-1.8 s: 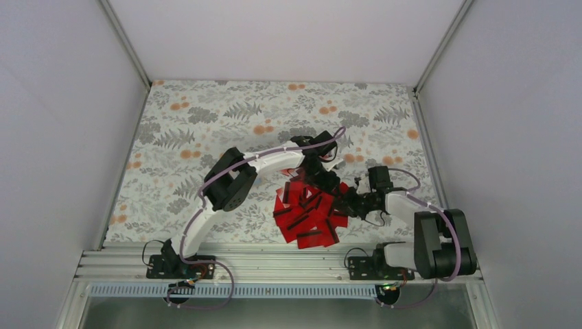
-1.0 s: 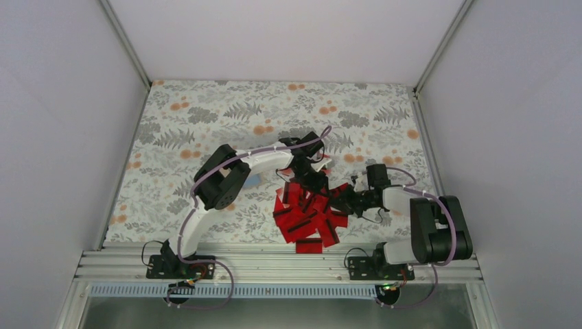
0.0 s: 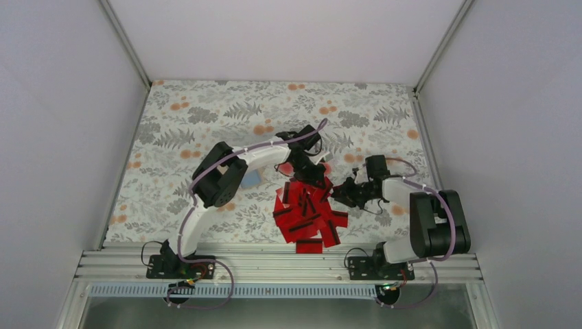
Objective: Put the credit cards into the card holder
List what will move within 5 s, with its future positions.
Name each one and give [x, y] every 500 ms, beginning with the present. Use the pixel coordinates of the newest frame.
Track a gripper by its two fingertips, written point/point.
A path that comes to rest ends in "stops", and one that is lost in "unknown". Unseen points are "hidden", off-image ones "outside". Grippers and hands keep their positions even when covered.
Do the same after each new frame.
red credit card with black stripe: [324, 189] [308, 161] [261, 152] [231, 170] [230, 178] [231, 182] [232, 179] [233, 179] [234, 177] [235, 174] [237, 173]
robot's left gripper: [324, 188]/[324, 188] [315, 153]/[316, 153] [259, 150]/[259, 150] [226, 170]/[227, 170] [227, 179]/[227, 179] [229, 181]/[230, 181] [231, 178]/[231, 178] [233, 177]/[233, 177] [233, 174]/[233, 174] [234, 172]/[234, 172] [235, 170]/[236, 170]
robot's right gripper: [332, 195]/[335, 198] [331, 163]/[340, 170] [309, 146]/[318, 153] [265, 150]/[273, 153] [248, 159]/[254, 160] [250, 166]/[253, 166] [253, 172]/[255, 173] stops

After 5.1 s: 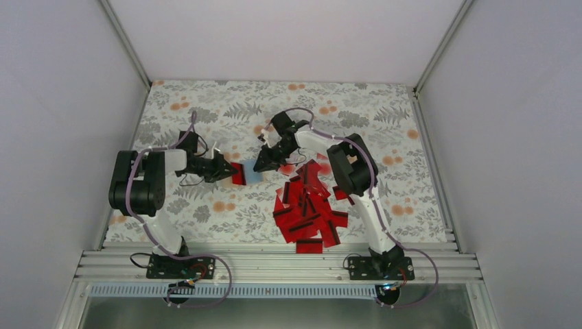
red credit card with black stripe: [238, 174] [242, 173] [242, 170] [245, 170] [248, 169] stops
robot's left gripper: [237, 172]/[237, 171] [240, 171]/[240, 171] [241, 168]/[242, 168] [246, 167]/[247, 167] [248, 168]/[249, 167] [246, 169]/[251, 166] [244, 170]/[254, 166] [242, 171]/[257, 165] [240, 170]/[259, 163] stops
robot's right gripper: [255, 170]/[258, 170] [263, 167]/[267, 167] [267, 171]/[269, 172] stops

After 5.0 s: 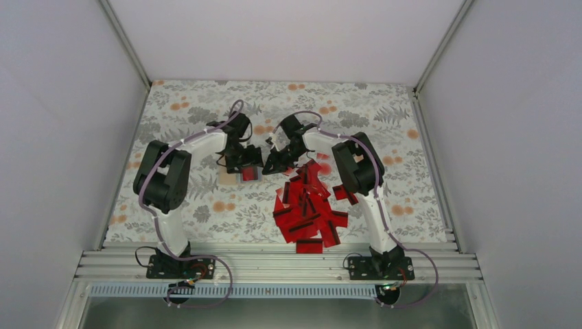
robot's left gripper: [242, 171]/[263, 166] [244, 171]/[264, 167] [243, 168]/[263, 164] [242, 171]/[264, 167] [238, 167]/[254, 165] [237, 171]/[244, 170] stops

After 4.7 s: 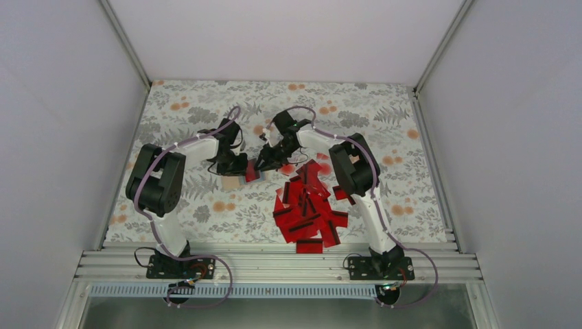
red credit card with black stripe: [252, 171] [252, 170] [251, 170] [244, 172] [237, 174] [236, 175] [236, 175] hidden hidden [236, 175] [236, 175]
robot's left gripper: [242, 174]/[245, 174] [243, 174]/[245, 174] [241, 174]/[246, 173] [236, 169]/[242, 168] [219, 165]/[228, 163] [212, 163]/[224, 161] [232, 158]/[246, 159] [277, 185]/[287, 194] [301, 234]/[303, 249] [300, 234]/[302, 250] [303, 239]/[304, 252]
robot's right gripper: [255, 169]/[260, 170] [254, 168]/[258, 169] [252, 169]/[256, 169] [248, 170]/[252, 171] [234, 168]/[239, 169] [229, 167]/[234, 168] [272, 159]/[279, 158] [304, 185]/[315, 185] [323, 193]/[336, 197] [326, 195]/[339, 200] [327, 196]/[340, 200]

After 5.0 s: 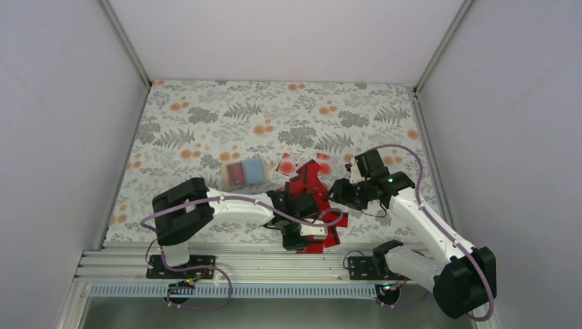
red credit card with black stripe: [309, 245] [310, 245] [308, 238] [305, 197] [301, 135] [301, 98] [300, 86] [294, 87] [289, 93] [287, 97] [284, 99]
robot's left gripper: [303, 238]/[303, 251] [303, 245]/[303, 252] [311, 243]/[311, 244] [307, 208]/[307, 209] [296, 142]/[296, 142] [295, 107]/[295, 107] [295, 97]/[296, 97] [291, 97]/[293, 96] [273, 101]/[279, 97] [272, 100]/[275, 98] [273, 102]/[275, 101]
robot's right gripper: [327, 196]/[340, 200] [326, 196]/[339, 201] [326, 196]/[339, 201] [326, 175]/[339, 179] [320, 123]/[329, 128] [307, 96]/[308, 96] [297, 84]/[297, 84] [291, 82]/[290, 82] [287, 90]/[287, 90] [285, 96]/[284, 96] [279, 99]/[279, 99]

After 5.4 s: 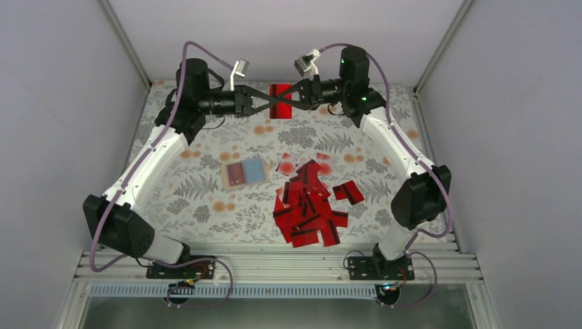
red credit card with black stripe: [281, 101] [264, 115] [239, 149] [236, 172] [237, 178] [239, 178] [240, 175] [241, 173] [242, 171] stops
robot's left gripper: [275, 102]/[275, 101] [260, 109]/[260, 109] [232, 158]/[233, 158] [231, 172]/[231, 171] [234, 178]/[234, 178] [235, 175]/[236, 175] [236, 175]/[236, 175] [237, 172]/[237, 172] [239, 170]/[239, 170] [241, 168]/[241, 168] [244, 168]/[244, 168]
robot's right gripper: [277, 99]/[277, 100] [277, 101]/[279, 106] [280, 122]/[285, 128] [278, 128]/[286, 135] [273, 141]/[285, 147] [272, 142]/[284, 148] [272, 144]/[283, 149] [273, 148]/[281, 152] [268, 161]/[275, 164] [266, 168]/[272, 170] [267, 171]/[276, 173]

